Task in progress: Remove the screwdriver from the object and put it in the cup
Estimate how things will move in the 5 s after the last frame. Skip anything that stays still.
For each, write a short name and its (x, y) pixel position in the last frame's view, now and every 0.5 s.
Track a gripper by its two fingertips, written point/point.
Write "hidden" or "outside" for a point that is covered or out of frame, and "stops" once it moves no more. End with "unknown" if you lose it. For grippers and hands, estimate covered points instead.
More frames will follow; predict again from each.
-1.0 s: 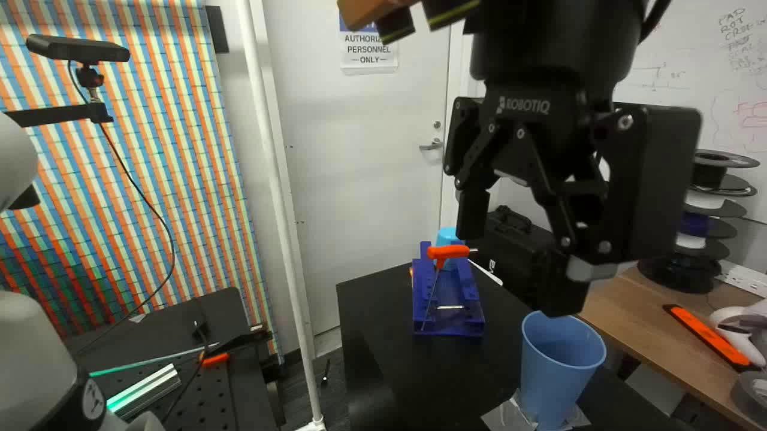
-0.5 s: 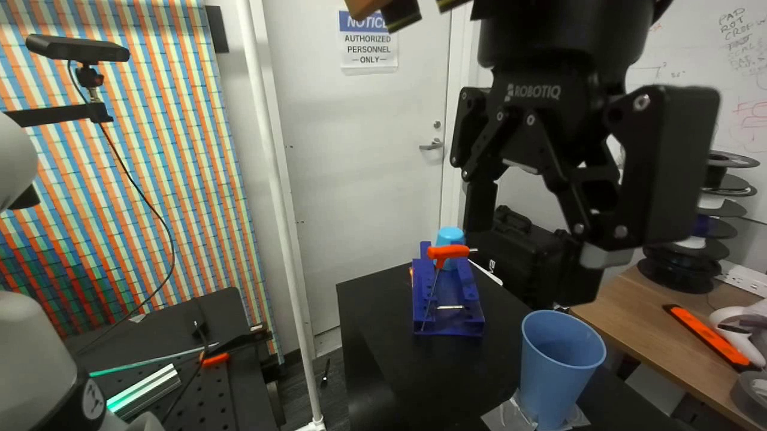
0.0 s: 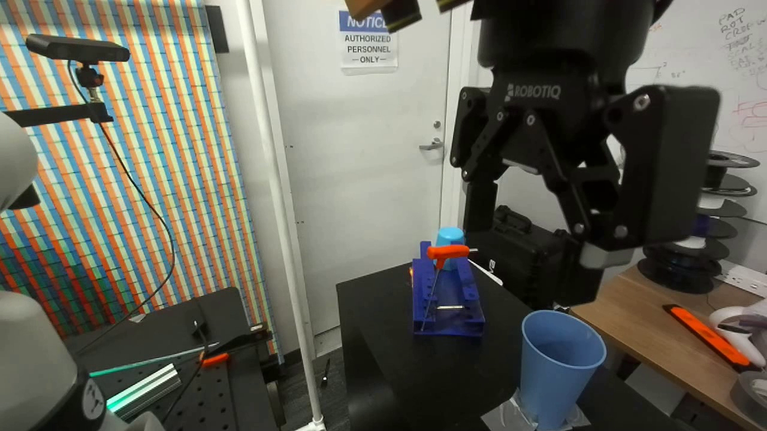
gripper: (574, 302)/(481, 237) (574, 302)/(481, 237) (574, 302)/(481, 237) (574, 302)/(481, 237) (574, 302)/(481, 237) (574, 302)/(481, 237) (569, 294)/(477, 234) (537, 227)/(468, 205) (504, 230)/(459, 207) (484, 241)/(447, 218) (463, 264)/(431, 239)

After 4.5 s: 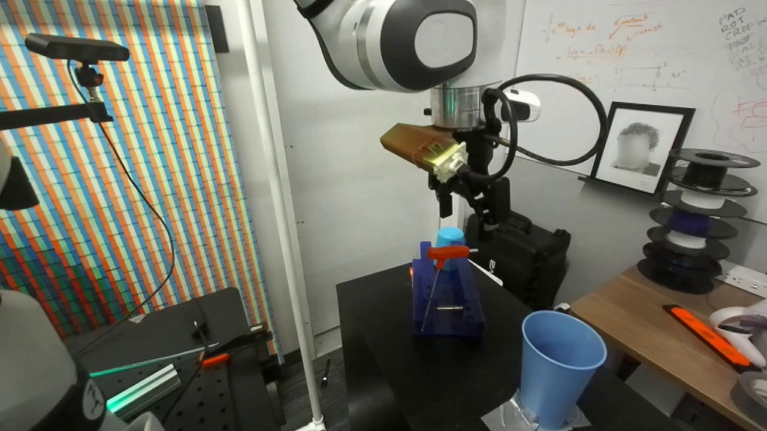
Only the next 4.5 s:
orange T-handle screwdriver: (441, 268) (438, 269) (434, 269) (439, 268) (445, 240) (473, 201) (560, 223) (573, 272) (537, 307) (533, 324)
gripper: (483, 241)/(446, 219) (462, 265)/(430, 240) (443, 269)/(426, 255) (447, 271)/(441, 267) (455, 247)/(448, 243) (483, 202)/(475, 199) (602, 221)/(588, 217) (594, 271)/(588, 267) (553, 319)/(548, 314) (588, 322)/(557, 295)

